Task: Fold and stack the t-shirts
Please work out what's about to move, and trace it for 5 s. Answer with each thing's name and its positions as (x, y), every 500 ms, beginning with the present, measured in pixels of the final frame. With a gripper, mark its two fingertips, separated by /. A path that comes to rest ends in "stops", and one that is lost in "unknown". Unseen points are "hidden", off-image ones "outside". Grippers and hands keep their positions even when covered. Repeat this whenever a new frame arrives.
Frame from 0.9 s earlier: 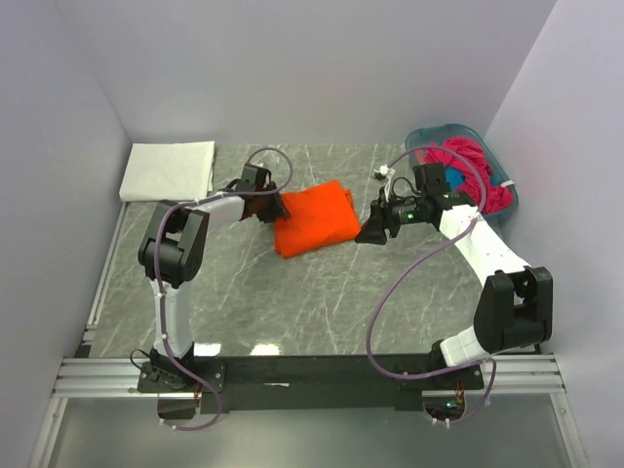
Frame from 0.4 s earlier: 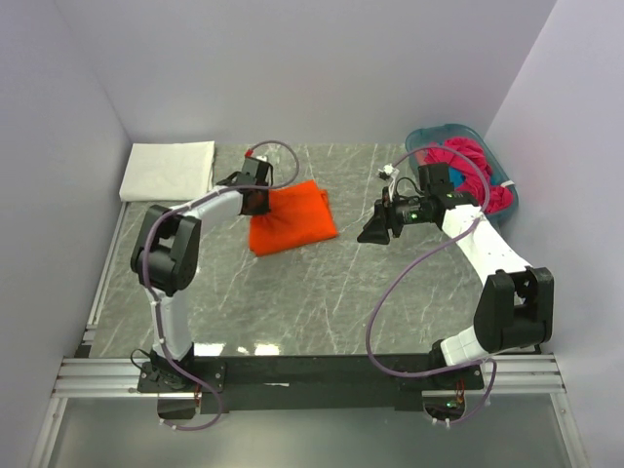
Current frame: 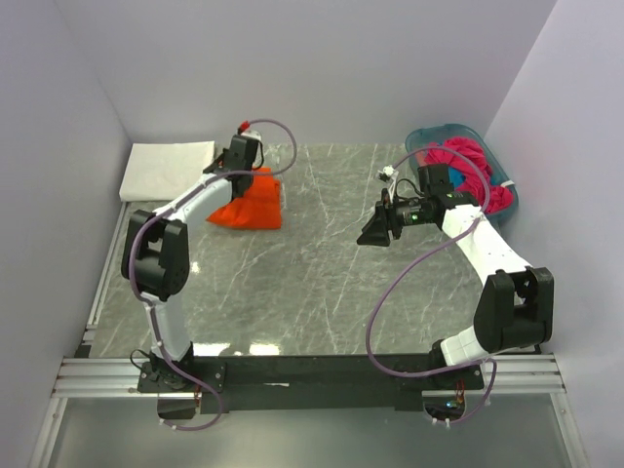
orange folded t-shirt: (250, 201) (212, 172) (196, 158) (188, 154) (183, 157) (178, 164) stops
robot's left gripper: (226, 178)/(226, 178) (199, 145)/(199, 145) (188, 126)/(188, 126) (179, 127)/(179, 127) (170, 133)/(170, 133) (143, 125)/(168, 136) (110, 103)/(142, 101) (106, 136)/(130, 122) (163, 175)/(163, 175) (152, 184)/(152, 184) (143, 176)/(147, 173)

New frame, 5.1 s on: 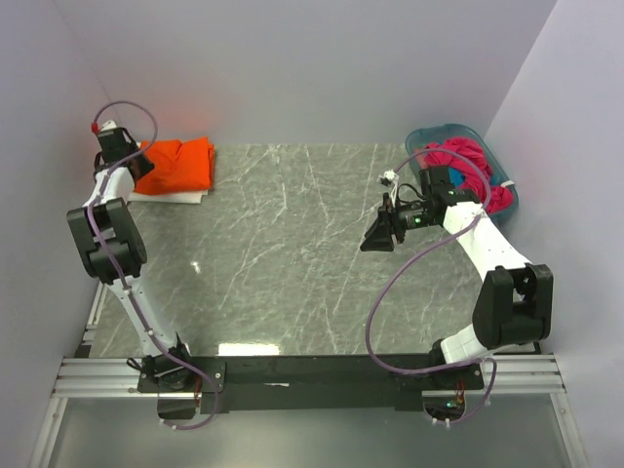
robot's left gripper: (146, 170)/(152, 166) (181, 168)/(185, 165) (191, 181)/(195, 179) (198, 179)/(204, 177) (201, 183)/(207, 181) (144, 143)/(175, 132) (159, 200)/(190, 192) (171, 216)/(202, 211) (175, 221)/(206, 216) stops
robot's right gripper: (361, 247)/(365, 236) (361, 248)/(365, 237) (361, 248)/(365, 237) (361, 248)/(365, 237) (361, 249)/(365, 237) (365, 242)/(372, 228) (386, 214)/(405, 196) (407, 210)/(440, 203) (425, 201)/(460, 205) (428, 205)/(462, 211) (434, 204)/(468, 211)

